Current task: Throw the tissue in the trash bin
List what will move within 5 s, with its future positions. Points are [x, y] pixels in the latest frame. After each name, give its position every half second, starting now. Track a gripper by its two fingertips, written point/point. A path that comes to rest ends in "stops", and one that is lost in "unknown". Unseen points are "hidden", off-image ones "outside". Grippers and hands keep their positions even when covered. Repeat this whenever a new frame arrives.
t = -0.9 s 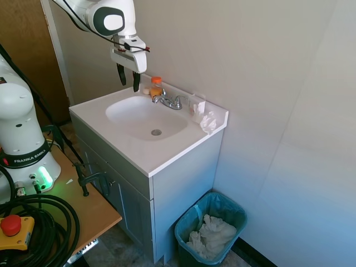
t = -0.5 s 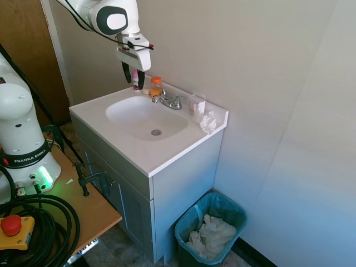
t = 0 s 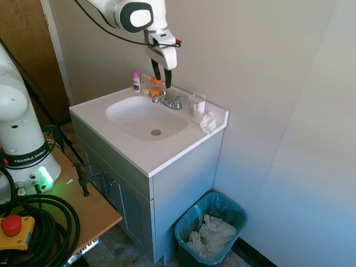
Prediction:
crumpled white tissue: [206, 120] [206, 120] [206, 120] [206, 120] [206, 121] [208, 122] [216, 129] [225, 136] [225, 147] [220, 160] [219, 170]
robot gripper with black fingers: [159, 80]/[168, 88] [183, 92]/[190, 101] [194, 108]/[201, 119] [202, 116]/[207, 127] [202, 119]/[206, 128] [204, 122]/[206, 126] [213, 127]/[214, 131] [222, 133]/[223, 136] [222, 143]/[223, 146] [217, 155]/[218, 158] [216, 157]/[218, 161]

